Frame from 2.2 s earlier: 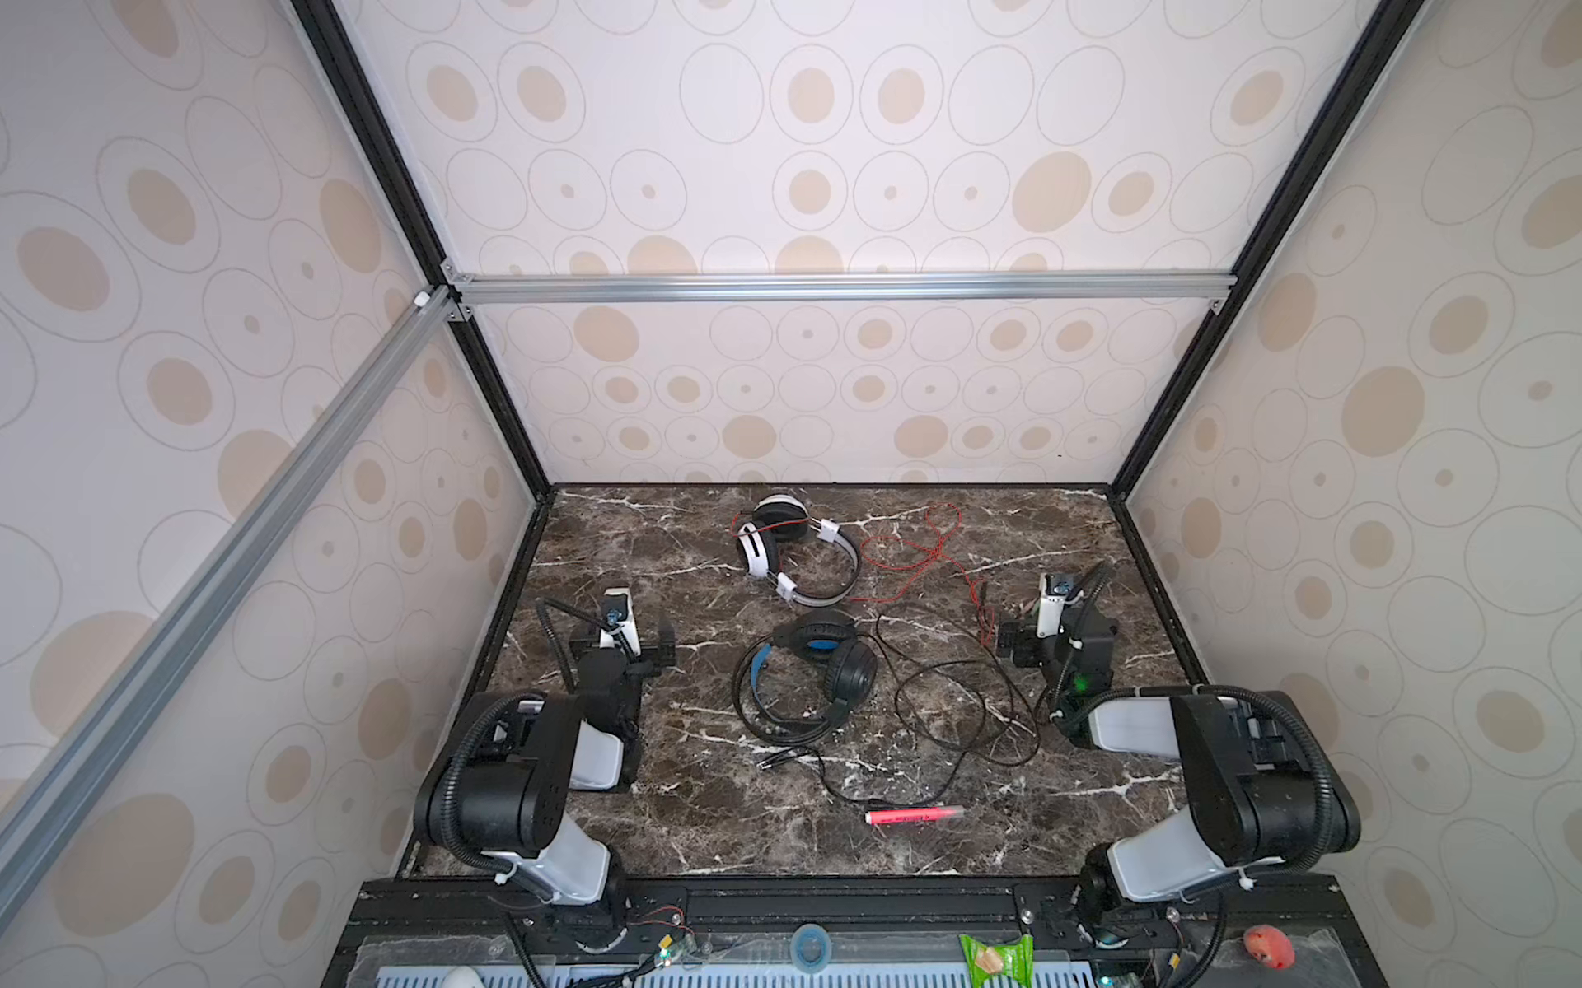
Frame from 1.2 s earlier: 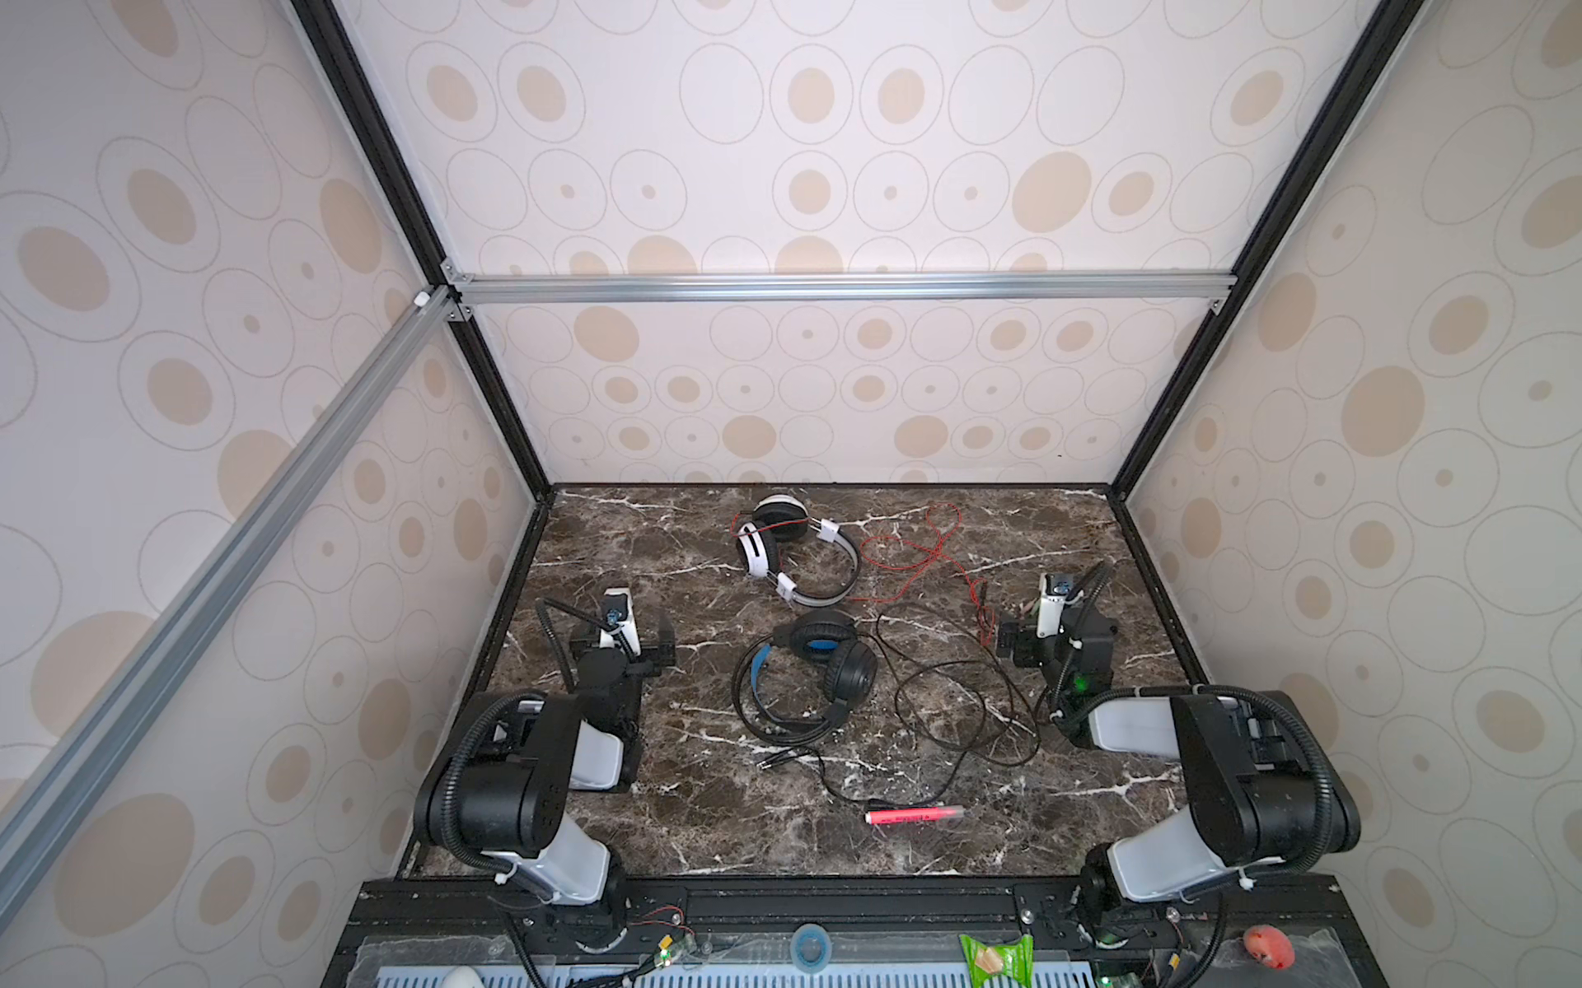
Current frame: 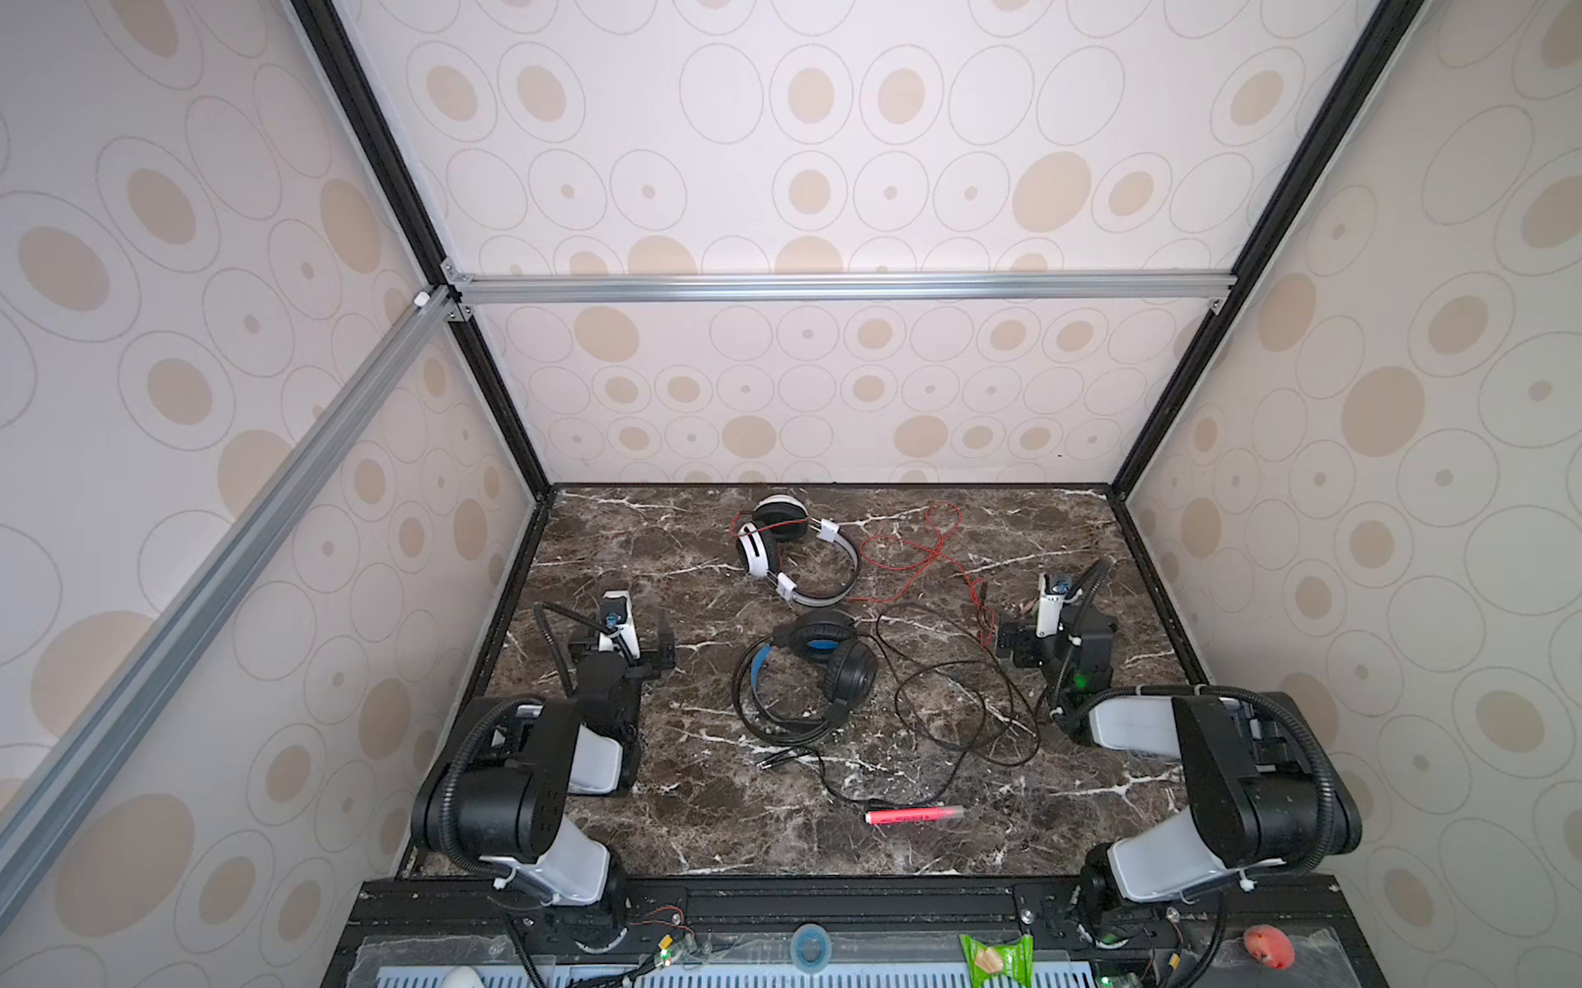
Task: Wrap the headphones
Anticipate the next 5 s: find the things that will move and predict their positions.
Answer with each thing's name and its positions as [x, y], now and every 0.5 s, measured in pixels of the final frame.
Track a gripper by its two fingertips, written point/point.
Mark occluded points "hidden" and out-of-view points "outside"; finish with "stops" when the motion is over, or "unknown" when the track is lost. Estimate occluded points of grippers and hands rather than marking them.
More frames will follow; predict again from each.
white headphones with red cable: [796, 548] [796, 548] [796, 548] [796, 548] [796, 546] [788, 507] [781, 490] [791, 504] [798, 504] [821, 514] [856, 512]
robot's left gripper: [596, 616]/[658, 614] [626, 549]/[685, 538] [789, 546]/[838, 542] [839, 569]/[868, 571] [858, 569]/[860, 569] [844, 497]/[847, 496] [827, 448]/[829, 447] [825, 460]/[827, 458] [833, 452]/[835, 450] [831, 465]/[834, 462] [760, 471]/[781, 450]
robot's right gripper: [1001, 616]/[1062, 616] [997, 542]/[1061, 549] [933, 582]/[993, 593] [965, 588]/[1027, 603] [966, 591]/[1027, 604] [942, 554]/[995, 561] [894, 532]/[931, 529] [833, 532]/[862, 529] [810, 515]/[831, 514] [810, 512]/[812, 512] [827, 503]/[828, 503]

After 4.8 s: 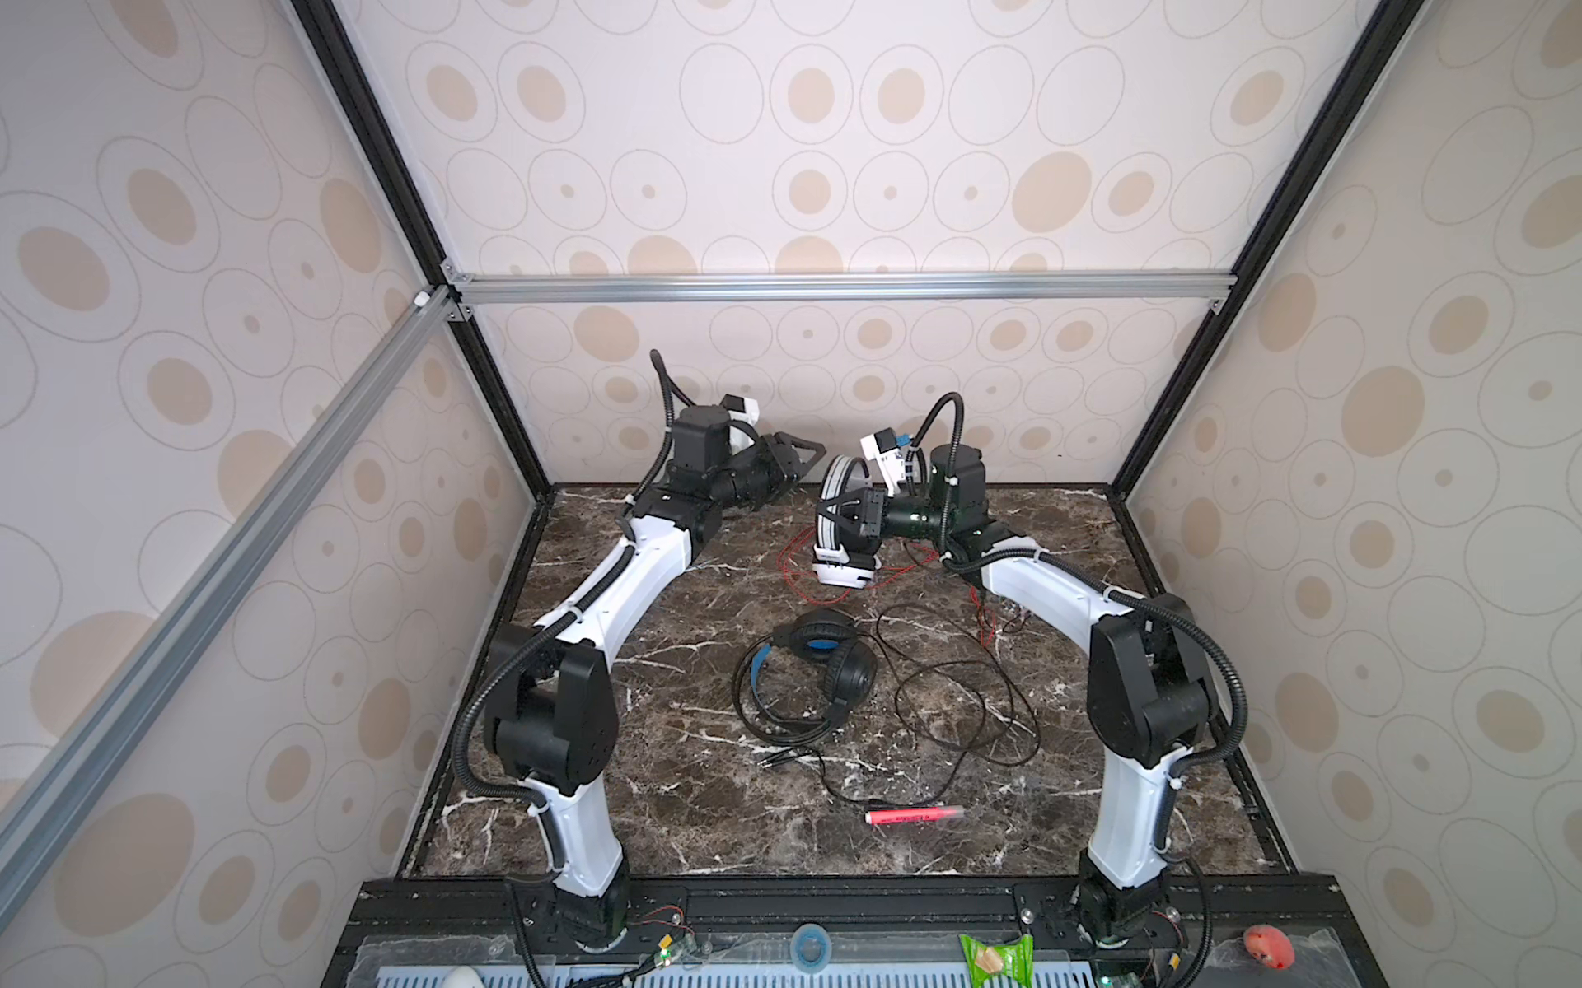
white headphones with red cable: [850, 521] [865, 499] [852, 521] [838, 543] [818, 543] [821, 546] [821, 546] [821, 546] [820, 545] [816, 542] [780, 454]
robot's left gripper: [807, 465]/[821, 450] [736, 472]/[772, 450] [717, 521]/[764, 506] [678, 603]/[722, 581] [679, 591]/[723, 570] [719, 528]/[752, 515] [750, 542]/[777, 535] [758, 548]/[773, 545] [761, 546]/[770, 544] [759, 541]/[761, 540] [703, 439]/[705, 438]
robot's right gripper: [817, 508]/[818, 508] [831, 486]/[832, 486] [844, 473]/[847, 473] [783, 530]/[787, 531] [767, 539]/[796, 539] [836, 479]/[883, 479] [901, 532]/[950, 535] [925, 535]/[973, 539] [924, 539]/[972, 543] [921, 543]/[967, 548] [895, 526]/[931, 532]

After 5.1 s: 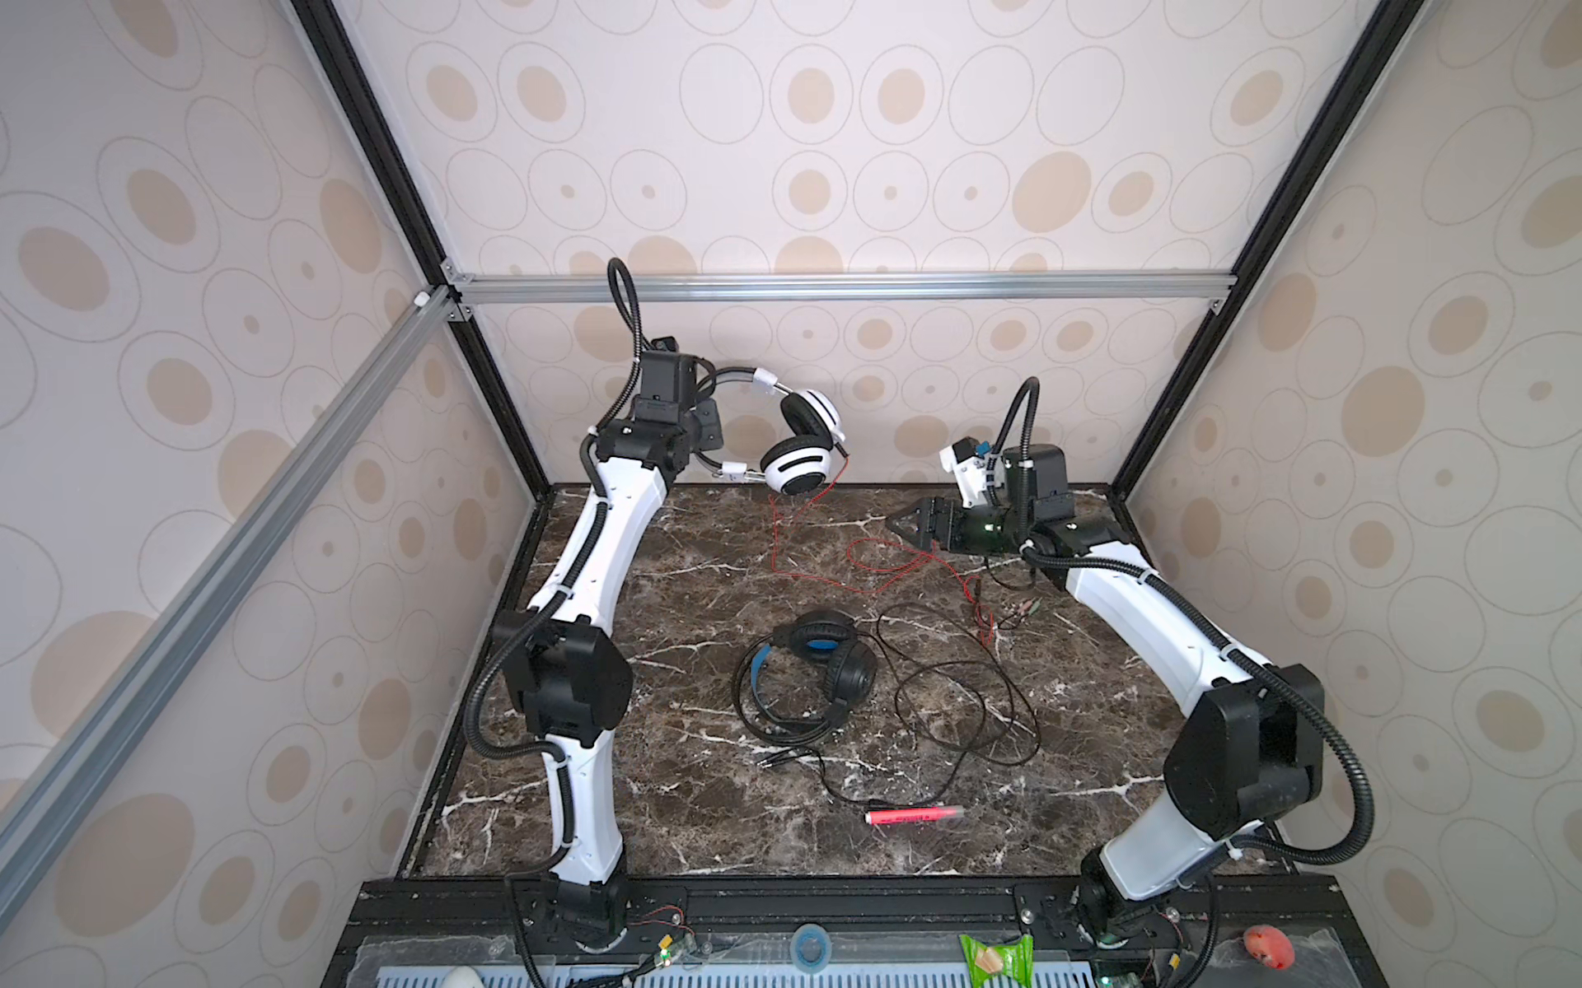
white headphones with red cable: [771, 432] [765, 432] [769, 421] [772, 417] [774, 413] [761, 409] [737, 421] [723, 448] [733, 476] [764, 511] [801, 540]
robot's left gripper: [695, 421]/[698, 421] [676, 418]/[680, 417] [676, 405]/[680, 404] [677, 403]/[681, 402] [679, 406]/[683, 405] [674, 402]/[677, 401] [638, 426]/[641, 424] [636, 453]/[639, 452] [646, 462]/[649, 461] [703, 489]/[706, 489] [742, 498]/[745, 499]
robot's right gripper: [887, 523]/[921, 529] [827, 503]/[847, 504] [813, 504]/[826, 501] [793, 511]/[804, 513] [785, 506]/[792, 509] [782, 514]/[784, 516] [820, 525]/[821, 525] [863, 491]/[865, 490] [838, 507]/[840, 505] [831, 502]/[833, 500] [868, 482]/[870, 480]

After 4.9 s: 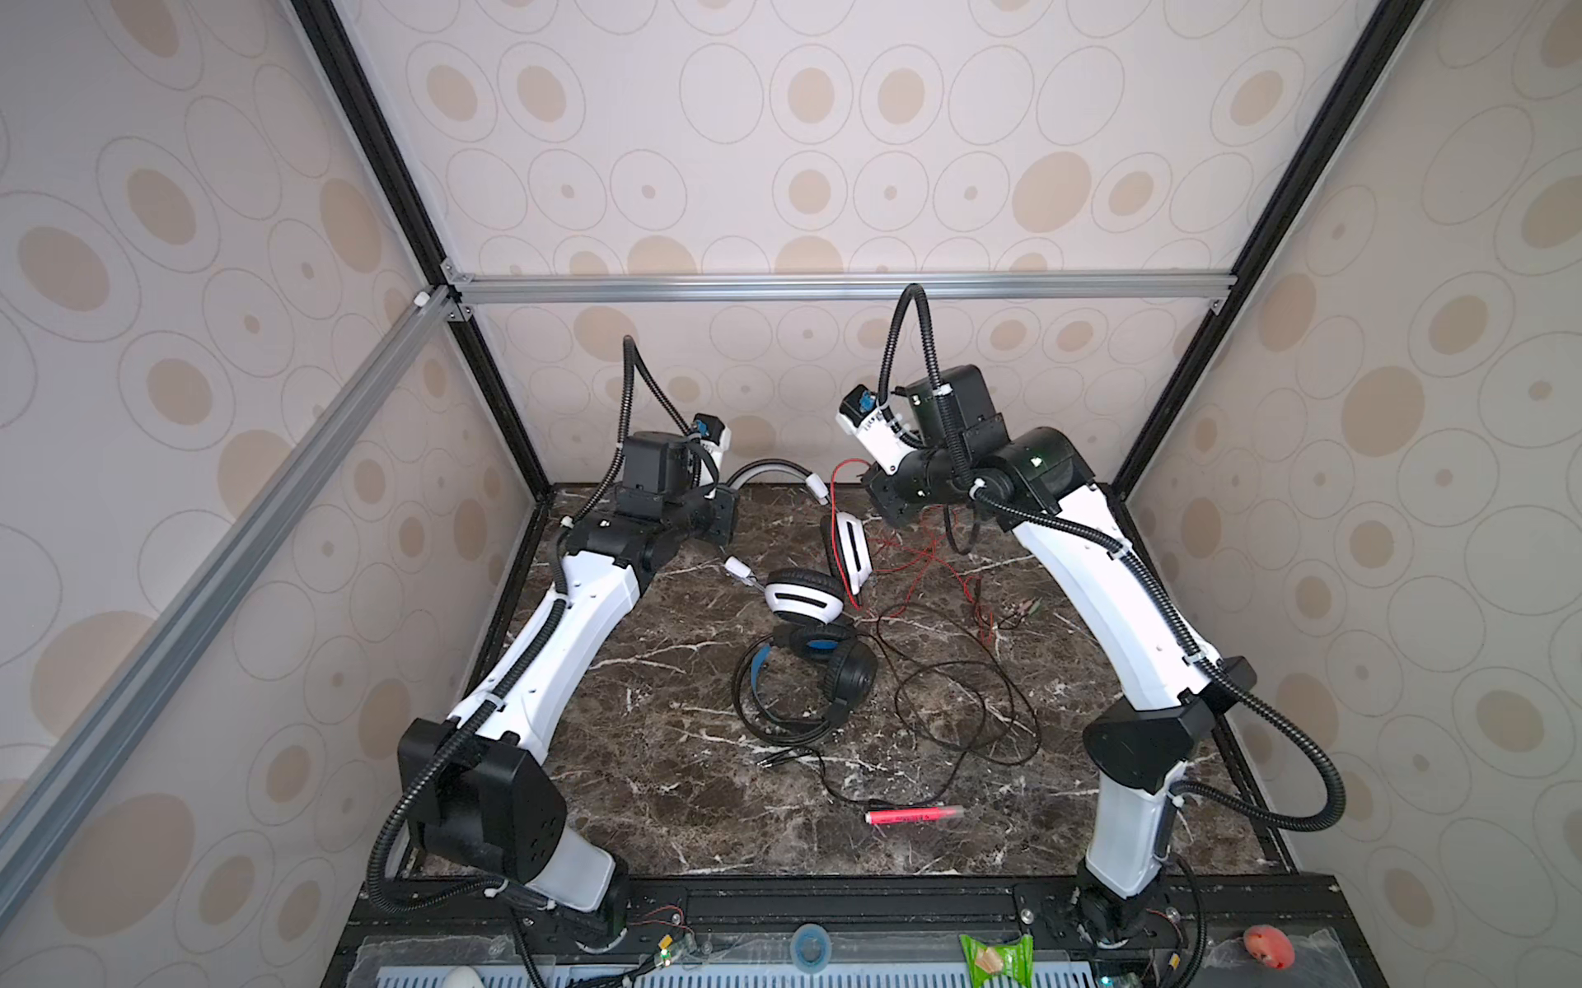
white headphones with red cable: [796, 541] [823, 538] [838, 524] [847, 480] [846, 452] [834, 413] [805, 383] [792, 392] [799, 419] [813, 449] [822, 478]
robot's left gripper: [732, 498]/[735, 498] [760, 491]/[763, 492] [773, 473]/[776, 474] [775, 431]/[778, 431] [769, 413]/[772, 413] [745, 387]/[747, 386] [720, 389]/[723, 387] [712, 418]/[714, 416] [719, 441]/[721, 439] [729, 443]/[731, 442] [730, 453]/[733, 453]
robot's right gripper: [864, 482]/[866, 481] [884, 485]/[889, 482] [870, 485]/[893, 473] [856, 494]/[880, 481] [836, 504]/[853, 498] [836, 524]/[837, 524] [837, 557]/[838, 557] [841, 568]/[843, 567] [821, 542]/[822, 541] [814, 505]/[816, 503] [859, 499]/[861, 497]

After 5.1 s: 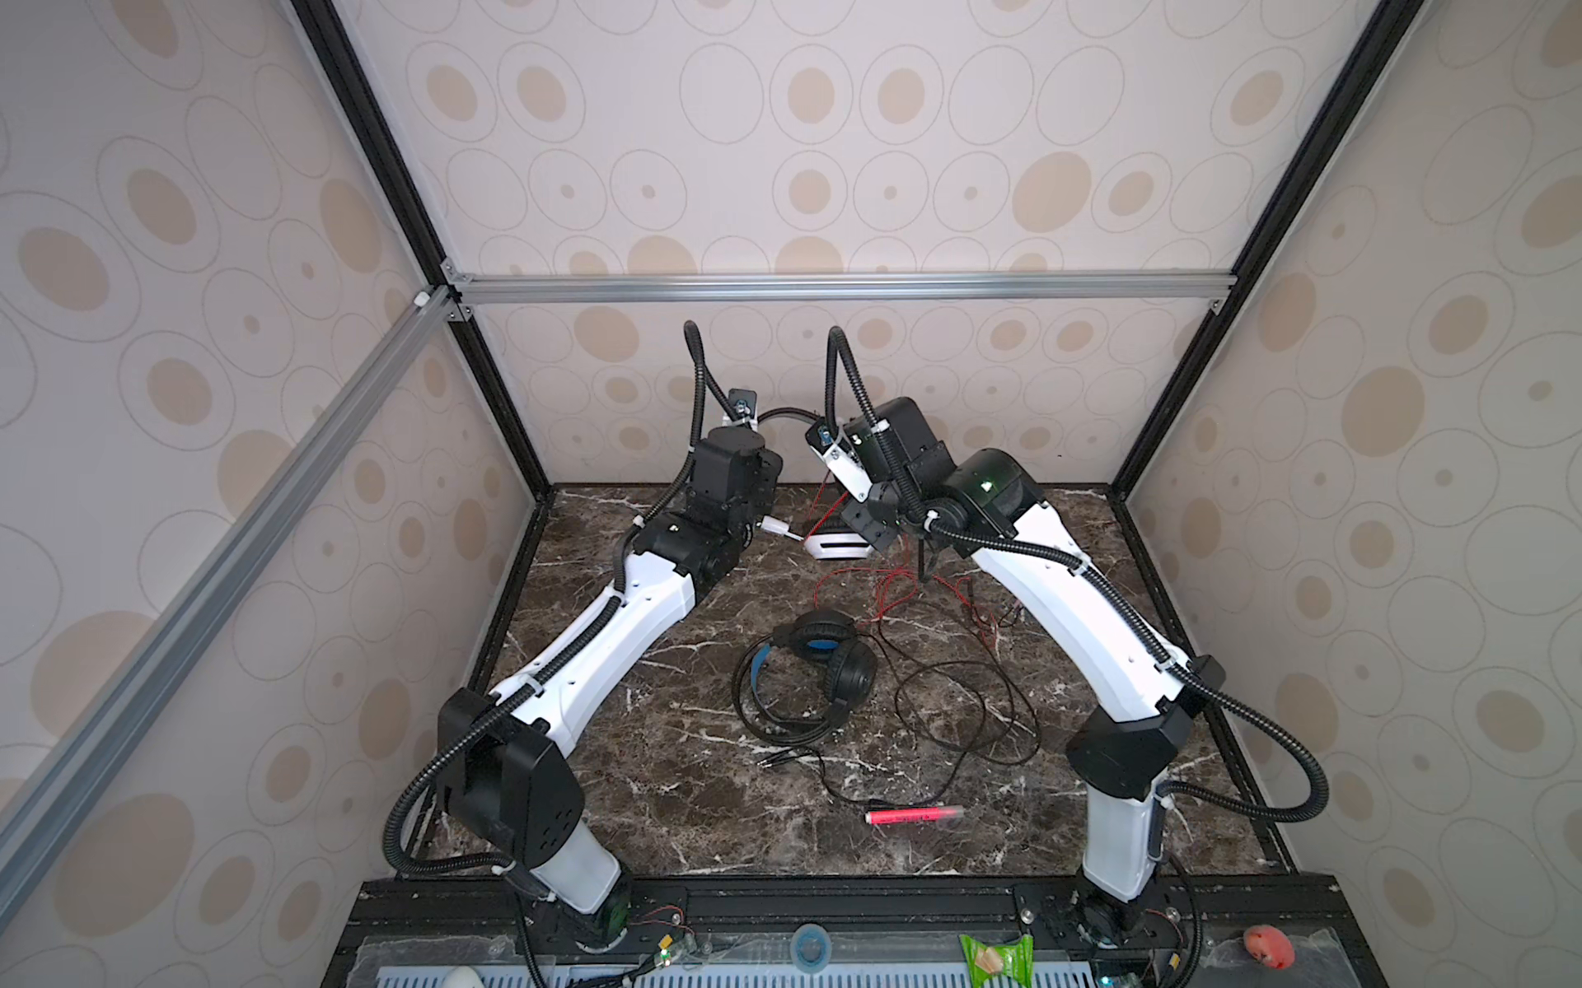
white headphones with red cable: [823, 484] [828, 526] [847, 536] [878, 495] [884, 462] [883, 435] [883, 408] [879, 395] [870, 377] [856, 357] [834, 348]
robot's left gripper: [735, 453]/[739, 453] [756, 474]/[759, 475] [776, 485]/[779, 486] [800, 447]/[803, 447] [811, 392]/[814, 392] [794, 371]/[797, 371] [797, 358]/[800, 358] [791, 356]/[794, 356] [786, 349]/[788, 348] [772, 329]/[774, 328] [758, 324]/[760, 323]
robot's right gripper: [867, 494]/[869, 491] [885, 487]/[890, 482] [929, 489]/[933, 486] [933, 483]/[948, 479] [890, 463]/[910, 458] [908, 489]/[942, 484] [938, 489]/[974, 481] [922, 506]/[949, 492] [877, 505]/[896, 497] [865, 519]/[877, 518] [861, 527]/[863, 527]

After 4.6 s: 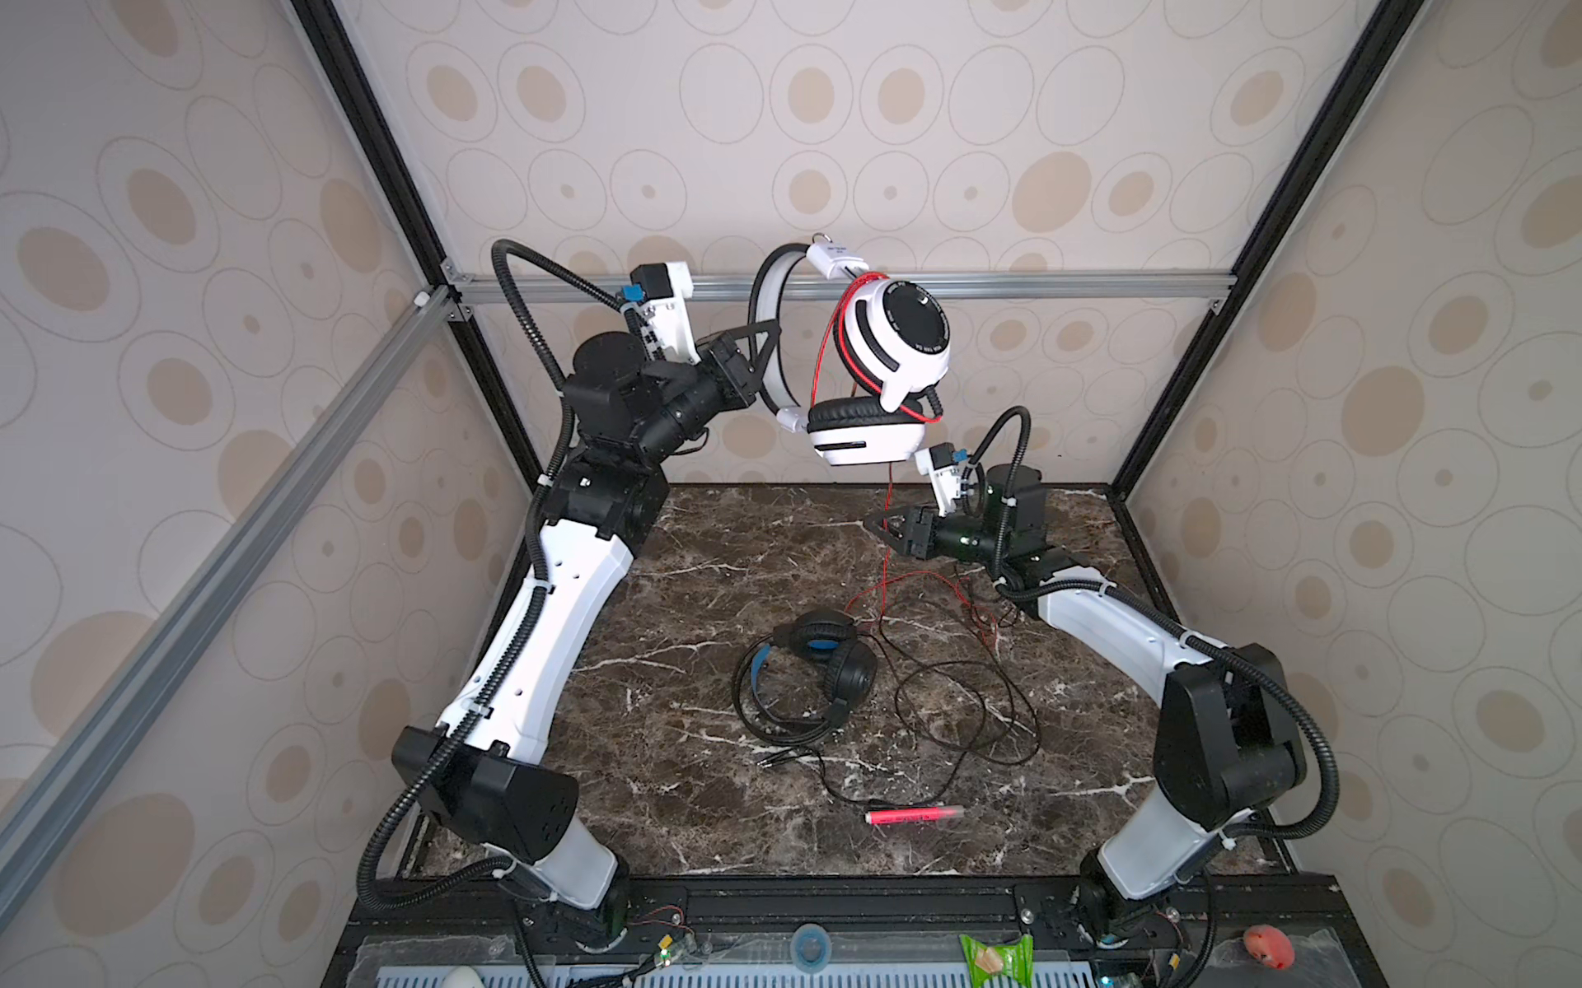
white headphones with red cable: [853, 353] [829, 346] [806, 340] [794, 370] [801, 425] [817, 491] [830, 517] [841, 533] [851, 543] [859, 529] [870, 516]
robot's left gripper: [771, 326]/[773, 326] [745, 323]/[748, 321] [726, 359]/[728, 357] [706, 384]/[708, 382] [724, 414]/[728, 413] [740, 468]/[744, 469] [765, 476]/[768, 477] [779, 496]/[782, 497] [785, 494]/[788, 495] [792, 470]/[795, 471] [804, 445]/[807, 446]
robot's right gripper: [863, 521]/[875, 519] [863, 529]/[863, 529] [850, 561]/[851, 561] [839, 577]/[840, 575] [848, 556]/[850, 555] [874, 541]/[876, 539] [897, 512]/[899, 510] [914, 498]/[916, 497] [924, 503]/[926, 503] [921, 493]/[929, 489] [929, 490]/[948, 483]

